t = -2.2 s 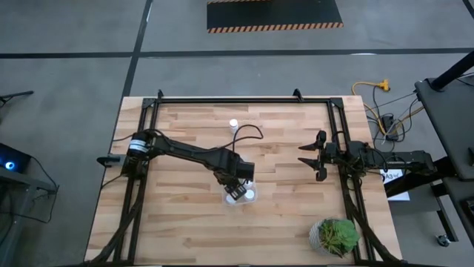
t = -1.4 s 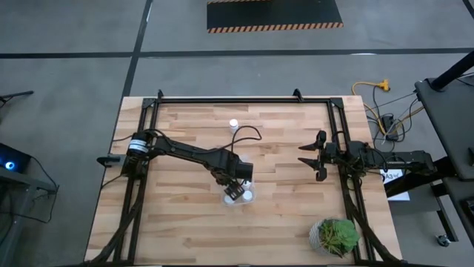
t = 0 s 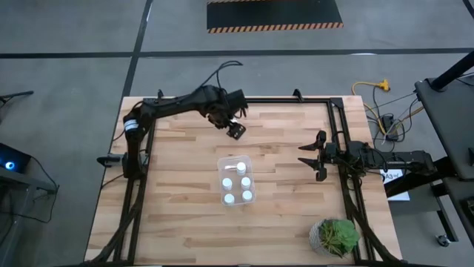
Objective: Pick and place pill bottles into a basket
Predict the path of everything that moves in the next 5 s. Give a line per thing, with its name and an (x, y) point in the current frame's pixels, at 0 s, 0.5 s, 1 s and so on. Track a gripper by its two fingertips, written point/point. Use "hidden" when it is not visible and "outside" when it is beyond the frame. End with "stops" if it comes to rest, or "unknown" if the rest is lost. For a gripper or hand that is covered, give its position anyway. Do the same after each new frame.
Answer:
white pill bottle: hidden (234, 126) (234, 126) (234, 126) (234, 126) hidden hidden hidden hidden hidden (227, 171)
robot's left gripper: (224, 125)/(233, 132) (223, 120)/(231, 126) (230, 119)/(238, 126) (229, 117)/(236, 124) (229, 119)/(237, 126) (231, 121)/(235, 124) (224, 122)/(228, 126) (221, 124)/(224, 129) (225, 145)/(228, 151) (227, 157)/(230, 163) (226, 164)/(229, 170)

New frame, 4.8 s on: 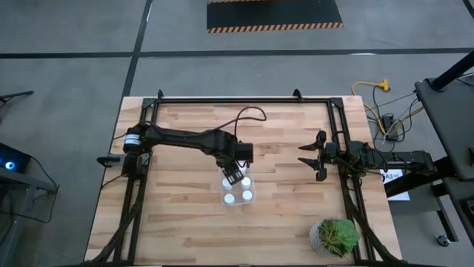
robot's left gripper: (228, 162)/(231, 167) (223, 167)/(226, 172) (224, 166)/(229, 174) (232, 155)/(235, 166) (216, 144)/(219, 156) (209, 144)/(208, 157) (177, 137)/(175, 150) (141, 125)/(139, 138) (143, 132)/(140, 144) (172, 150)/(170, 162) (187, 164)/(185, 175)

